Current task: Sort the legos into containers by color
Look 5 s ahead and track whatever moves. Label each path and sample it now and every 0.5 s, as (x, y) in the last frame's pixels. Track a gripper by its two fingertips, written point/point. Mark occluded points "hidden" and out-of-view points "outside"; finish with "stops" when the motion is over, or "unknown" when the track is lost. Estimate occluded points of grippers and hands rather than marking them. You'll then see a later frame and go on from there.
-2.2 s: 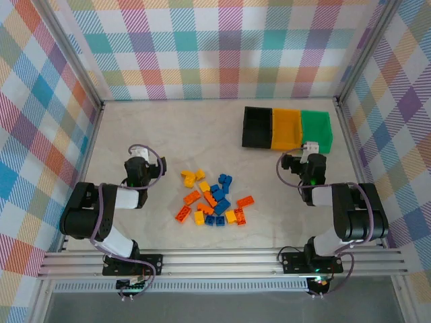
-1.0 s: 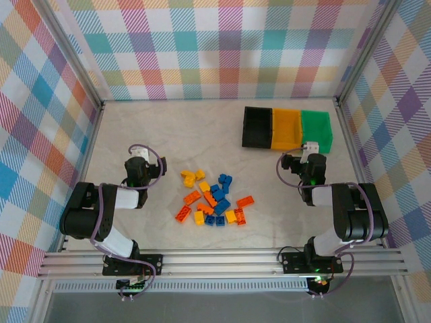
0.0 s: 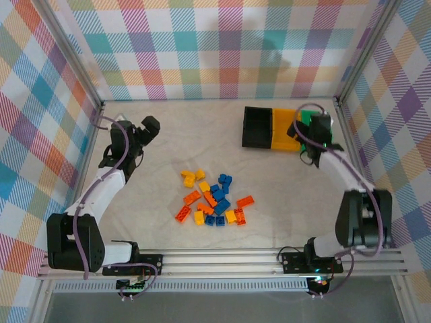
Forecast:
black, yellow and green joined bins: (287, 129) (287, 129) (282, 128) (247, 136) (220, 148) (218, 154) stops
square yellow brick: (200, 174) (200, 174) (200, 174) (200, 174) (200, 177) (200, 180) stops
robot's left gripper: (137, 137)/(152, 121) (150, 148)/(164, 134) (155, 155)/(169, 142) (155, 161)/(168, 149) (150, 165)/(164, 152) (150, 169)/(165, 156) (151, 170)/(166, 157) (155, 174)/(170, 163) (155, 178)/(171, 166) stops
robot's right gripper: (296, 128)/(316, 139) (291, 122)/(308, 129) (294, 132)/(299, 134) (257, 141)/(260, 141) (230, 148)/(235, 149) (230, 160)/(237, 161) (230, 161)/(247, 164) (232, 220)/(249, 215) (233, 227)/(248, 221) (234, 223)/(243, 219) (249, 221)/(256, 218)

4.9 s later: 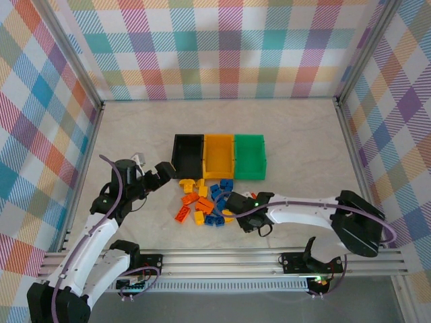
long orange brick: (183, 214) (183, 214) hidden hidden hidden hidden hidden hidden hidden hidden (246, 166)
robot's left gripper: (156, 180)/(172, 168) (159, 180)/(176, 169) (159, 195)/(177, 186) (169, 210)/(186, 209) (174, 215)/(188, 216) (167, 200)/(189, 201) (169, 201)/(188, 202) (172, 199)/(188, 200) (218, 168)/(233, 169) (244, 150)/(259, 151) (241, 143)/(263, 143)
robot's right gripper: (247, 223)/(254, 220) (245, 172)/(252, 171) (239, 153)/(256, 153) (240, 154)/(258, 155) (241, 152)/(259, 152) (242, 154)/(260, 155) (243, 153)/(261, 154) (245, 153)/(263, 154) (263, 169)/(282, 171) (266, 175)/(285, 178) (258, 180)/(276, 182)

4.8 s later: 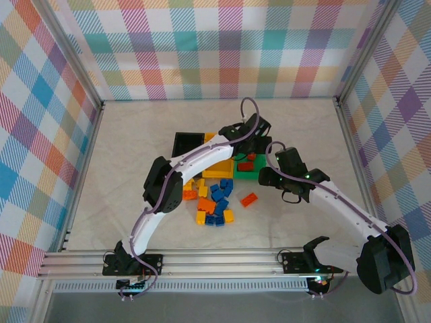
square yellow brick: (228, 216) hidden hidden hidden hidden hidden (182, 154) stops
robot's left gripper: (245, 144)/(265, 145) (214, 150)/(239, 149) (168, 186)/(192, 183) (161, 188)/(186, 184) (153, 192)/(179, 187) (152, 199)/(177, 194) (170, 204)/(192, 204) (190, 216)/(207, 220) (184, 215)/(197, 218) (184, 216)/(193, 218) (175, 180)/(183, 179)
robot's right gripper: (263, 176)/(282, 179) (238, 194)/(253, 193) (222, 217)/(238, 212) (231, 215)/(240, 213) (214, 186)/(221, 183) (182, 150)/(188, 148) (186, 149)/(202, 146) (210, 161)/(226, 158) (215, 160)/(231, 157) (217, 160)/(234, 157) (224, 166)/(241, 163)

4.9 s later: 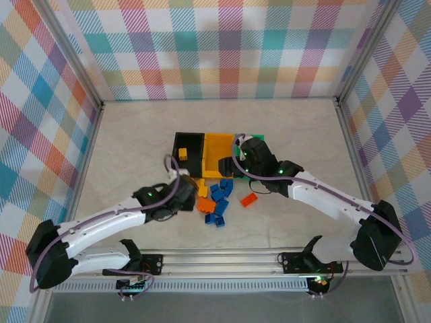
square blue brick: (220, 221) (220, 221) (220, 221) (220, 221) hidden hidden hidden (219, 211) (228, 216) (236, 219) hidden
robot's left gripper: (182, 196)/(190, 197) (183, 152)/(190, 150) (184, 145)/(201, 141) (180, 162)/(204, 158) (162, 179)/(186, 174) (161, 181)/(185, 175) (164, 188)/(188, 183) (164, 192)/(187, 187) (164, 194)/(187, 189) (164, 196)/(188, 191) (165, 197)/(189, 193)
robot's right gripper: (222, 163)/(239, 161) (230, 174)/(247, 173) (230, 181)/(247, 180) (216, 211)/(232, 205) (212, 227)/(228, 219) (217, 223)/(226, 218) (228, 204)/(235, 201) (220, 198)/(235, 193) (217, 204)/(233, 199) (227, 221)/(242, 216) (229, 213)/(236, 210)

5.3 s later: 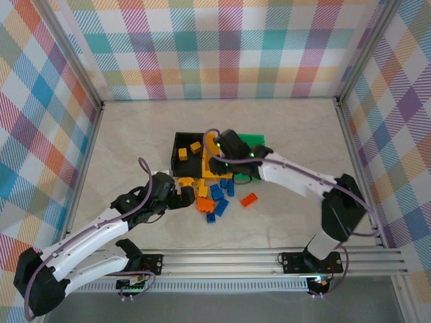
square blue brick: (211, 218) (211, 218) hidden hidden hidden hidden hidden hidden (218, 158) stops
robot's left gripper: (167, 197)/(190, 193) (178, 204)/(198, 203) (196, 219)/(215, 224) (204, 214)/(217, 218) (206, 216)/(213, 218) (205, 167)/(212, 167) (215, 152)/(226, 152) (207, 148)/(227, 147) (177, 180)/(201, 177) (169, 189)/(192, 184) (163, 193)/(186, 188)
robot's right gripper: (214, 166)/(221, 164) (209, 150)/(223, 148) (219, 155)/(236, 153) (224, 158)/(241, 156) (226, 161)/(244, 159) (237, 172)/(255, 171) (237, 185)/(254, 183) (229, 191)/(242, 190) (225, 190)/(236, 190) (231, 190)/(236, 190) (216, 159)/(221, 158)

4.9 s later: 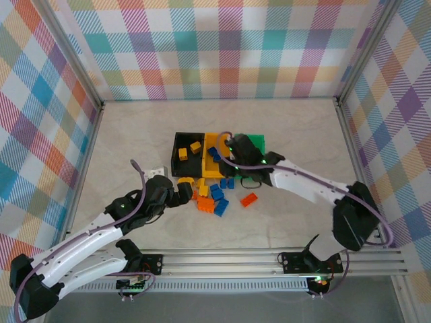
long orange brick: (205, 207) (205, 207) (205, 207) hidden hidden (195, 205) hidden hidden hidden (244, 156) (243, 156)
robot's left gripper: (164, 192)/(187, 187) (162, 200)/(185, 195) (177, 205)/(198, 206) (189, 203)/(210, 207) (170, 211)/(191, 213) (183, 205)/(205, 208) (185, 207)/(201, 210) (197, 191)/(212, 193) (237, 151)/(252, 153) (243, 148)/(261, 151) (206, 149)/(229, 147)
robot's right gripper: (222, 167)/(227, 166) (210, 153)/(222, 151) (217, 152)/(234, 151) (226, 162)/(243, 161) (226, 163)/(244, 162) (227, 163)/(244, 162) (228, 161)/(246, 161) (241, 167)/(259, 167) (260, 177)/(278, 180) (258, 180)/(277, 183) (250, 190)/(267, 195)

